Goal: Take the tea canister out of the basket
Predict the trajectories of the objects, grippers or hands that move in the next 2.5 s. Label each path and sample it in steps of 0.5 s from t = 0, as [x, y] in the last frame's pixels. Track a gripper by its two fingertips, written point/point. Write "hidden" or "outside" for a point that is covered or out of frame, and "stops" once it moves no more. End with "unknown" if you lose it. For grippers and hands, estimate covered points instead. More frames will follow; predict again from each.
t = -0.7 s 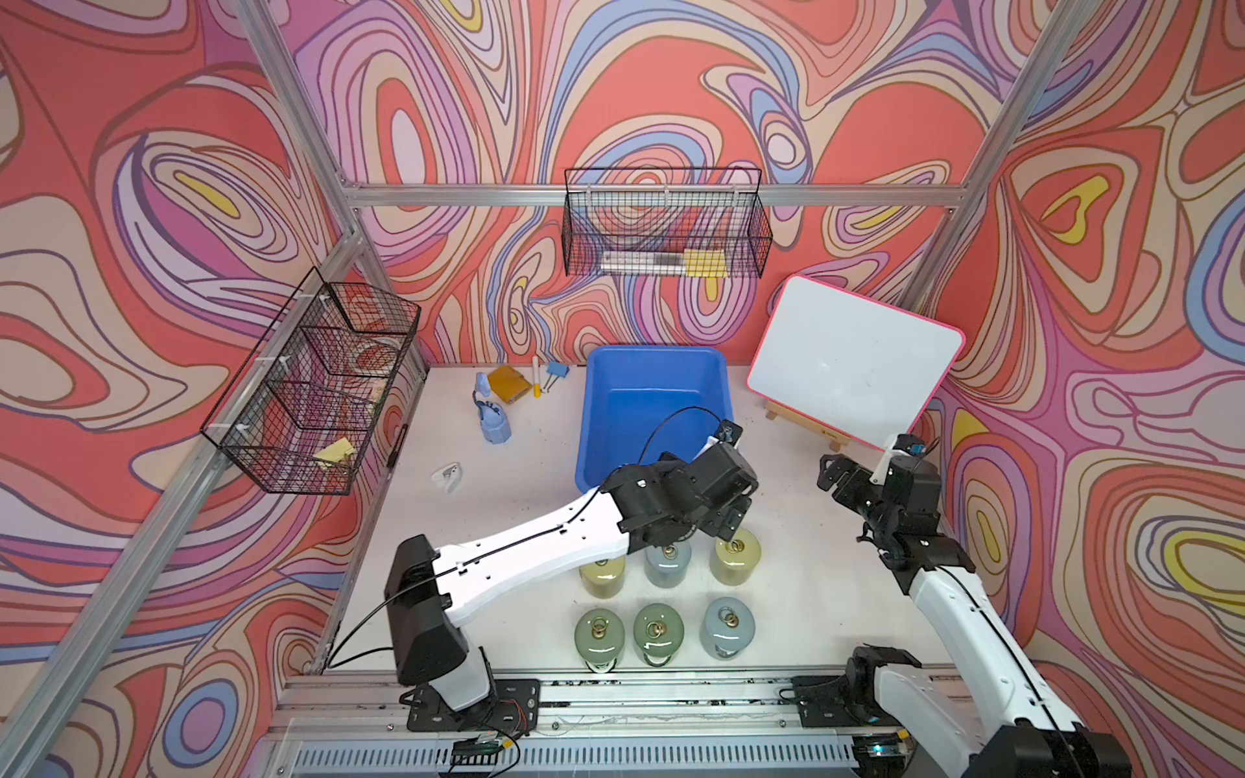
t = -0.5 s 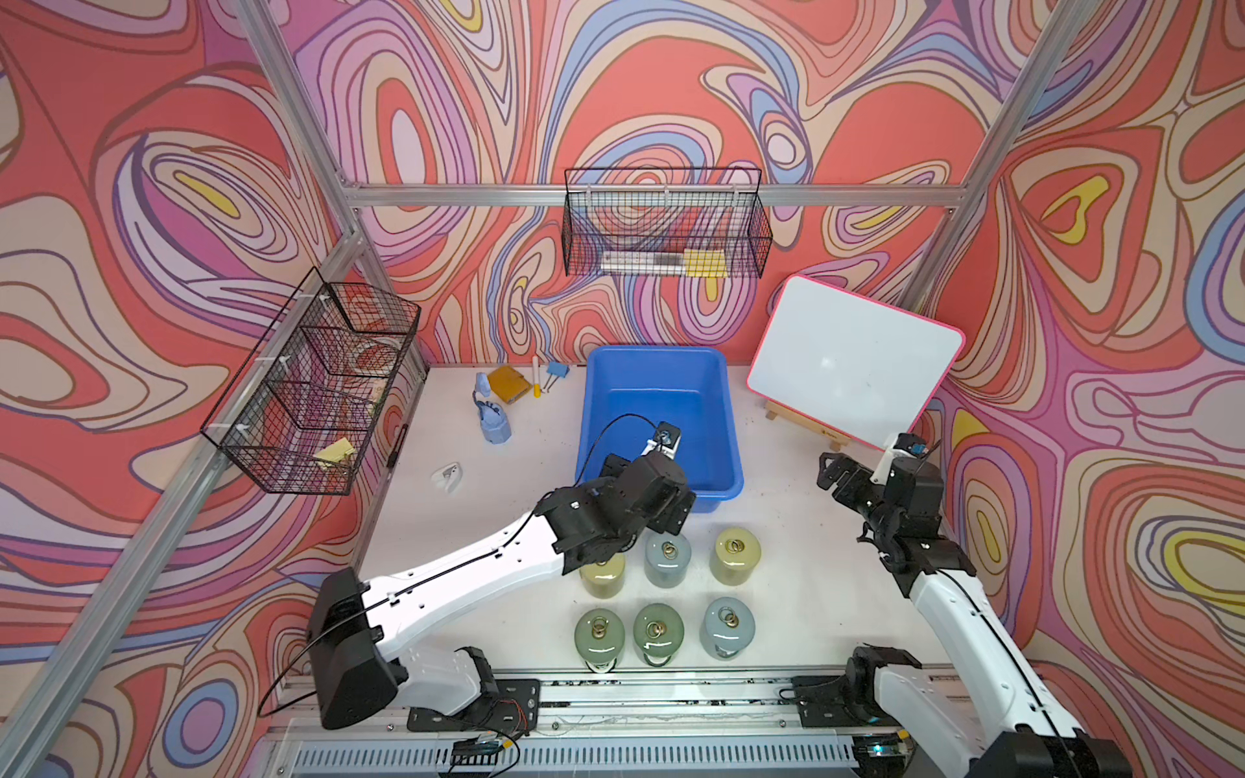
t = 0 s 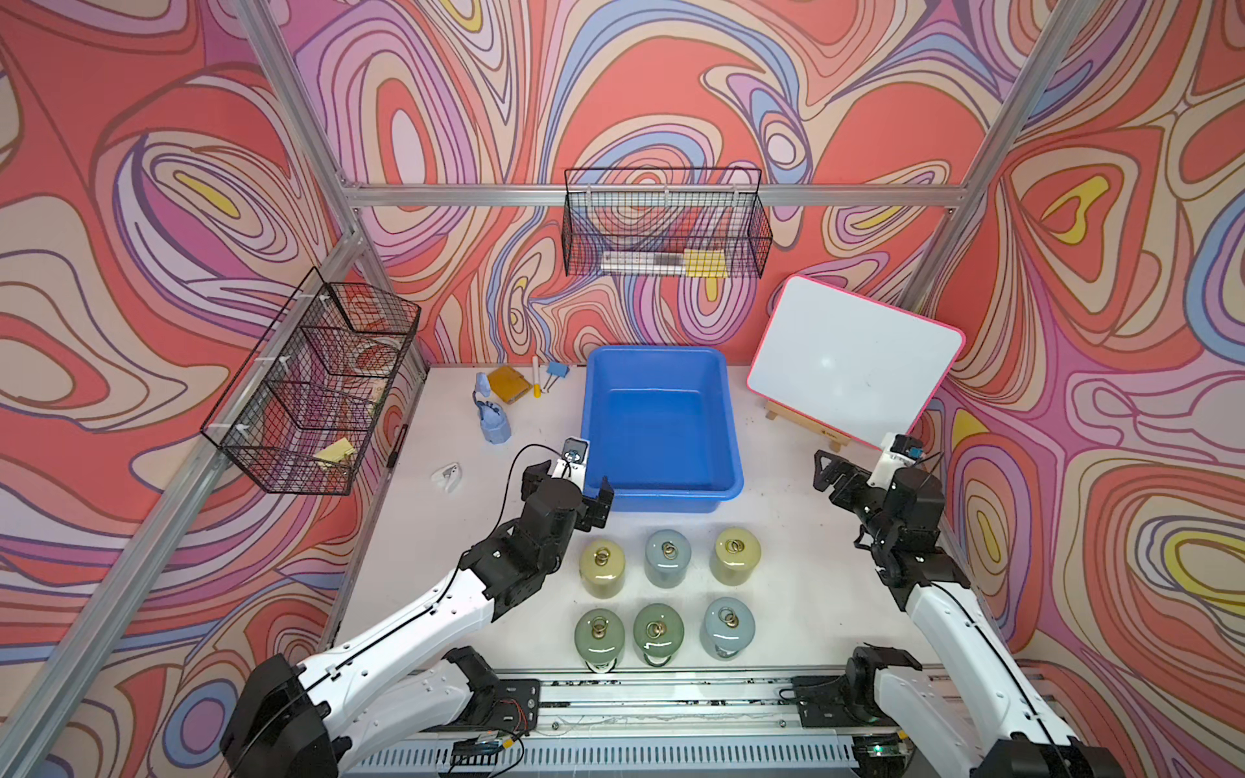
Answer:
robot's left gripper: [552, 462]/[604, 478] [494, 456]/[546, 463] [472, 480]/[519, 479] [482, 470]/[528, 470] [482, 470]/[529, 470] unknown
robot's right gripper: [820, 454]/[861, 473] [808, 450]/[850, 463] [818, 446]/[864, 459] [811, 452]/[858, 460] [790, 454]/[834, 459] unknown

